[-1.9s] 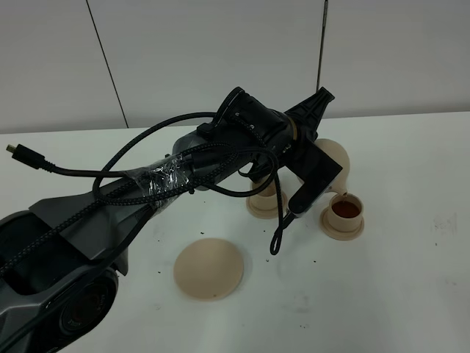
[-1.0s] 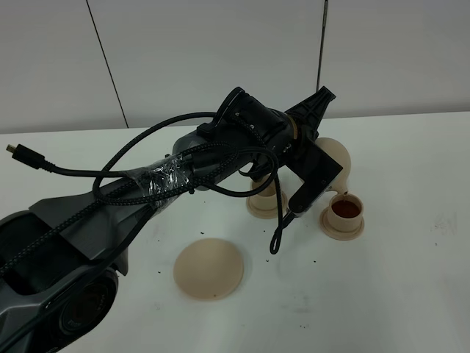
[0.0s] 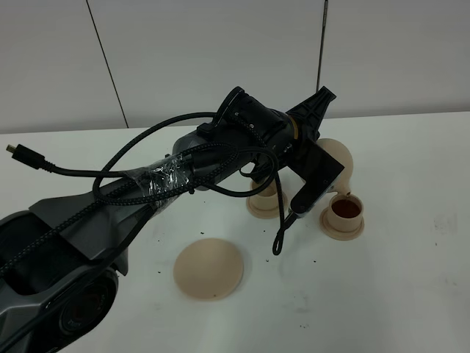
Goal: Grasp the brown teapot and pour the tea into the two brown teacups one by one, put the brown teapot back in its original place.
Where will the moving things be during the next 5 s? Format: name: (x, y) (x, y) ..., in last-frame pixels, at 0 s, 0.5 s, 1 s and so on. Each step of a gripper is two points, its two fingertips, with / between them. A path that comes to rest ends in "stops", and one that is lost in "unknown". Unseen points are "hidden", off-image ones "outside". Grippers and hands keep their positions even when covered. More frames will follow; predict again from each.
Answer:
brown teapot: (326, 163) (326, 164) (327, 165) (326, 165) (323, 164) (304, 178) (302, 190) (305, 207) (309, 209) (303, 207) (296, 201)
black robot gripper: (303, 144)/(305, 138) (303, 146)/(304, 139) (302, 149)/(303, 142) (298, 154)/(299, 147) (292, 161)/(291, 154) (273, 184)/(270, 178) (271, 197)/(268, 192) (274, 213)/(271, 207) (277, 215)/(274, 209) (272, 212)/(269, 206) (265, 206)/(262, 200)

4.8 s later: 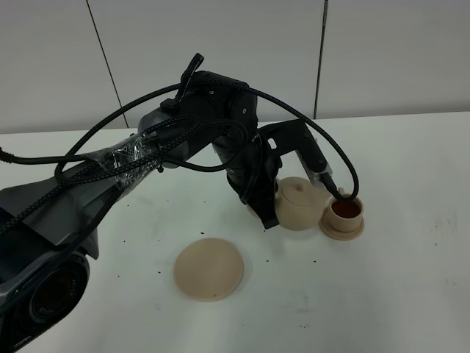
brown teapot: (297, 204) (293, 196) (266, 180) (230, 173) (216, 160) (214, 157) (213, 167) (215, 170) (219, 167) (221, 162) (225, 161)
black robot gripper: (266, 208)/(263, 202) (262, 202)/(259, 196) (234, 184)/(231, 179) (199, 177)/(196, 171) (184, 166)/(181, 160) (181, 161)/(179, 155) (179, 166)/(177, 159) (181, 165)/(180, 159) (186, 161)/(185, 155) (188, 157)/(188, 150) (192, 153)/(192, 147)

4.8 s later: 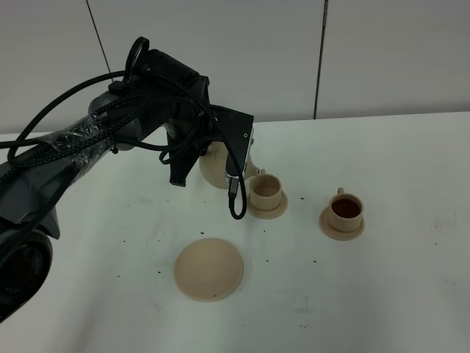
brown teapot: (223, 162) (227, 159) (231, 157) (233, 155) (234, 155) (234, 152) stops
black robot gripper: (190, 155)/(189, 149) (195, 150)/(195, 144) (201, 145)/(201, 139) (204, 142)/(205, 136) (206, 140)/(207, 133) (206, 137)/(207, 130) (207, 135)/(208, 128) (208, 134)/(209, 127) stops

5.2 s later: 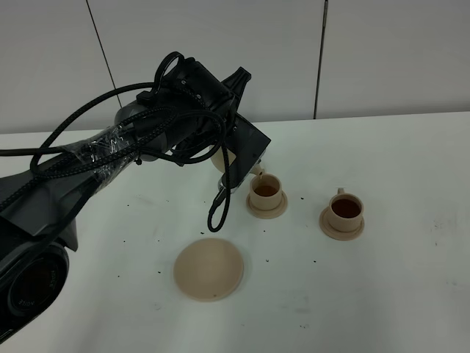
black robot gripper: (209, 132)/(211, 125) (214, 132)/(215, 125) (218, 132)/(219, 125) (220, 132)/(222, 125) (221, 132)/(222, 125) (221, 132)/(222, 126) (220, 131)/(222, 125) (219, 130)/(220, 123) (218, 128)/(219, 122) (219, 126)/(221, 120) (221, 124)/(223, 118)

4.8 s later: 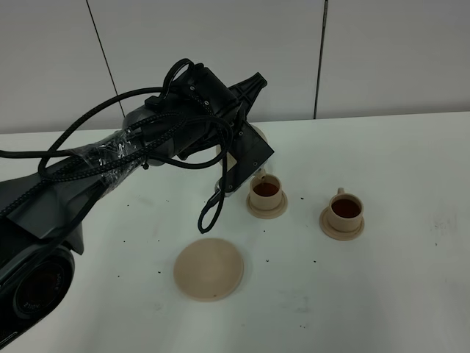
brown teapot: (240, 146) (243, 145) (245, 143) stops
black robot gripper: (220, 125)/(222, 119) (223, 123)/(225, 117) (225, 121)/(228, 115) stops

